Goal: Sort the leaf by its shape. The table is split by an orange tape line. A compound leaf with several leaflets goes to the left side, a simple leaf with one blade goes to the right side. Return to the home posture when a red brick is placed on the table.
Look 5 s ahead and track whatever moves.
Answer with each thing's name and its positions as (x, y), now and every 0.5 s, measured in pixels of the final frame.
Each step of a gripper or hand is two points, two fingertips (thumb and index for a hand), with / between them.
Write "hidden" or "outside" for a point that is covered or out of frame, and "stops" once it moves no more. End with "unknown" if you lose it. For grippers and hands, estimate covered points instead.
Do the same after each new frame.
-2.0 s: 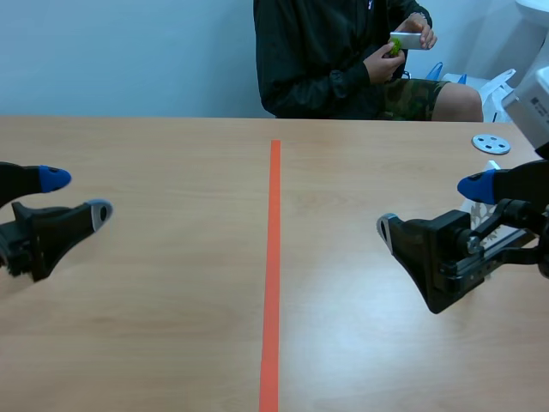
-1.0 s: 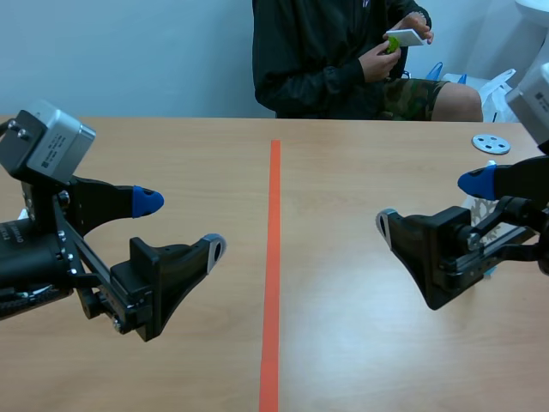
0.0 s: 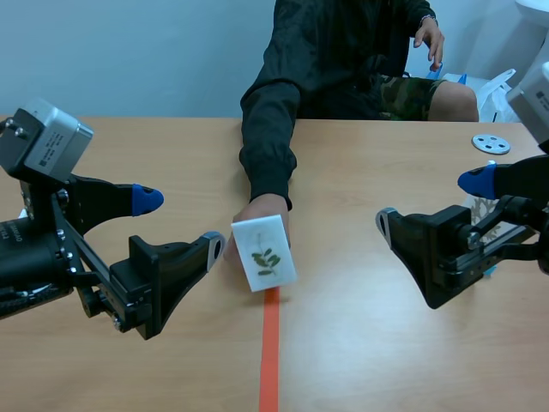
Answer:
small white card with compound leaf: (264, 253) (272, 278) (272, 279) (272, 279) (272, 279) (272, 279) (272, 279) (272, 279) (267, 280) (269, 273) (328, 263)
tall white card with narrow leaf: hidden hidden hidden hidden hidden hidden hidden hidden hidden (453, 12) (432, 20)
hand on the left: (271, 246)/(281, 258) (287, 216)/(306, 221) (354, 95)/(366, 102) (427, 59)/(440, 68) (431, 66)/(440, 77) (431, 67)/(440, 78) (430, 67)/(440, 78) (430, 67)/(440, 78) (430, 67)/(440, 78) (429, 67)/(440, 78) (426, 58)/(427, 67)
hand on the right: (416, 45)/(431, 60) (417, 49)/(431, 68) (401, 49)/(408, 66) (413, 44)/(421, 49) outside outside outside outside outside (449, 5)/(456, 3) (440, 13)/(451, 12)
robot's right gripper: (384, 222)/(458, 187) (384, 222)/(458, 187) (383, 221)/(457, 187) (364, 221)/(438, 191) (315, 269)/(374, 229) (273, 292)/(322, 244) (243, 300)/(292, 252) (257, 299)/(289, 268) (269, 289)/(282, 276) (274, 284)/(277, 281) (309, 234)/(312, 231)

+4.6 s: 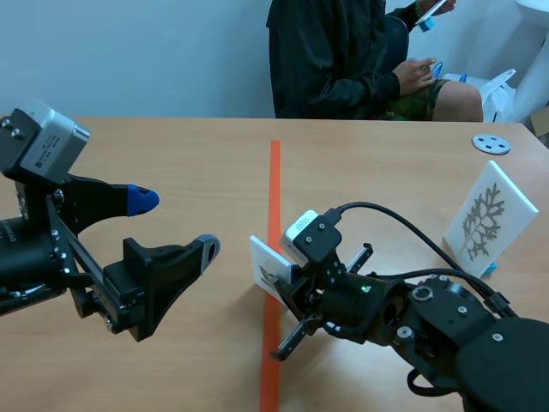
small white card with compound leaf: (271, 271) (349, 260) (426, 249) (472, 251) (474, 267) (470, 273) stops
tall white card with narrow leaf: (435, 9) (430, 24) (426, 38) (427, 38) (428, 39) (428, 41) (428, 44) (425, 46) (386, 58) (347, 70) (305, 95)
hand on the left: (434, 60)/(432, 70) (423, 58)/(425, 66) (412, 56)/(419, 63) (412, 56)/(419, 61) (410, 54)/(418, 59) (407, 53)/(417, 58) (407, 53)/(417, 58) (404, 54)/(415, 60) (373, 72)/(385, 82) (341, 89)/(354, 104) (306, 120)/(321, 138)
hand on the right: (439, 5)/(450, 7) (440, 16)/(452, 14) (441, 26)/(453, 21) (439, 28)/(457, 24) (440, 31)/(460, 28) (443, 25)/(453, 21) (424, 35)/(431, 38) (420, 34)/(428, 40) (418, 36)/(423, 47) (417, 38)/(418, 54) (417, 40)/(415, 60)
robot's right gripper: (277, 281)/(280, 279) (335, 232)/(338, 230) (425, 265)/(428, 264) (470, 260)/(474, 259) (471, 279)/(474, 279) (461, 283)/(484, 280) (453, 254)/(503, 247) (429, 181)/(496, 166) (396, 157)/(471, 130) (334, 204)/(404, 167) (318, 236)/(388, 194)

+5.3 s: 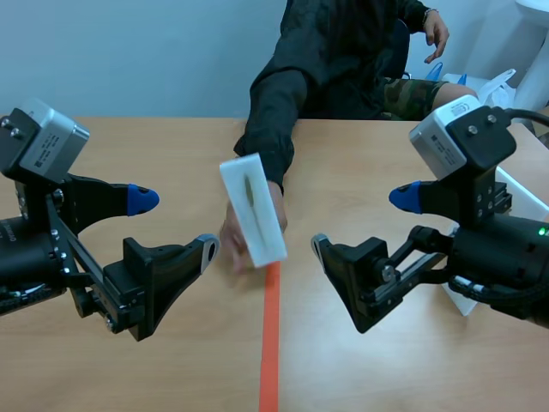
tall white card with narrow leaf: (254, 210) (268, 277) (268, 277) (268, 277) (268, 277) (268, 277) (268, 277) (267, 276) (266, 275) (220, 231) (110, 221)
hand on the left: (256, 234)/(276, 240) (260, 285)/(287, 290) (395, 85)/(404, 104) (400, 93)/(407, 108) (406, 101)/(411, 112) (410, 107)/(413, 115) stops
hand on the right: (430, 43)/(426, 61) (434, 47)/(432, 66) (426, 49)/(428, 68) (412, 44)/(414, 63) (398, 40)/(400, 59) (387, 36)/(390, 55) (388, 36)/(390, 56) (388, 36)/(391, 56) (389, 36)/(392, 56) (393, 34)/(394, 54) (442, 71)/(451, 77)
robot's left gripper: (153, 200)/(207, 235) (153, 200)/(207, 235) (151, 205)/(205, 243) (185, 251)/(231, 294) (219, 259)/(261, 296) (236, 246)/(278, 283) (259, 252)/(298, 295) (268, 272)/(282, 288) (275, 279)/(275, 279) (252, 244)/(253, 245) (135, 226)/(135, 226)
robot's right gripper: (319, 246)/(388, 203) (321, 248)/(391, 204) (322, 249)/(391, 204) (322, 249)/(391, 204) (330, 245)/(400, 199) (331, 246)/(400, 200) (331, 246)/(401, 200) (331, 246)/(401, 200) (331, 246)/(401, 200) (331, 246)/(400, 200) (336, 243)/(406, 198)

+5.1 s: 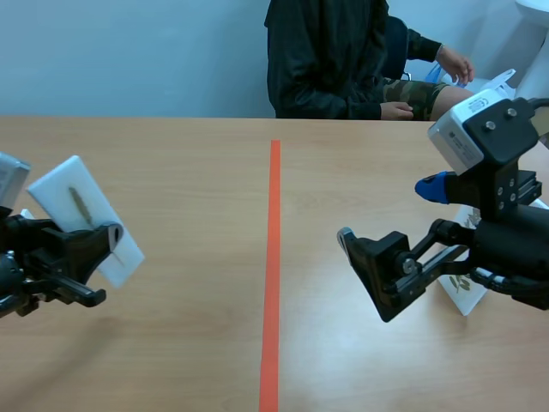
tall white card with narrow leaf: (86, 221) (30, 226) (7, 264) (6, 268) stops
red and green brick stack: hidden hidden hidden (454, 31) (437, 47) (421, 58) (421, 59) (419, 60) (391, 76) (287, 198) (273, 271)
hand on the left: (409, 107)/(413, 115) (418, 107)/(421, 115) (420, 107)/(424, 115) (417, 105)/(420, 113) (415, 75)/(431, 87) (423, 60)/(431, 64) (421, 58)/(431, 64) (419, 59)/(428, 65) (386, 79)/(397, 86) (284, 190)/(306, 197) (260, 265)/(284, 270)
hand on the right: (455, 80)/(465, 83) (433, 83)/(442, 82) outside (449, 24)/(465, 24) (430, 41)/(450, 37) (414, 53)/(433, 52) (416, 53)/(434, 54) (413, 54)/(431, 55) (409, 35)/(424, 51) (437, 39)/(440, 54) (443, 39)/(440, 51)
robot's left gripper: (113, 226)/(114, 226) (48, 231)/(49, 231) (21, 264)/(21, 264) (17, 266)/(26, 265) outside/(37, 241) outside/(16, 147) (91, 181)/(162, 214) (143, 204)/(218, 235) stops
robot's right gripper: (344, 239)/(414, 194) (346, 237)/(417, 193) (346, 237)/(417, 193) (346, 237)/(417, 193) (346, 237)/(417, 193) (347, 236)/(418, 192) (348, 229)/(421, 188) (362, 238)/(437, 200) (366, 236)/(442, 199) stops

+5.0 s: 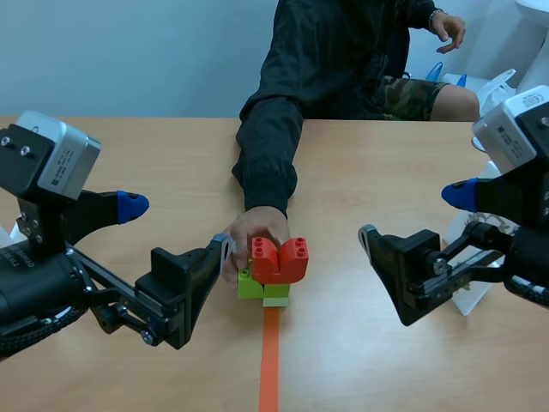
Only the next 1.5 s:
hand on the left: (260, 265)/(284, 270) (259, 264)/(283, 268) (330, 175)/(347, 181) (401, 86)/(411, 94)

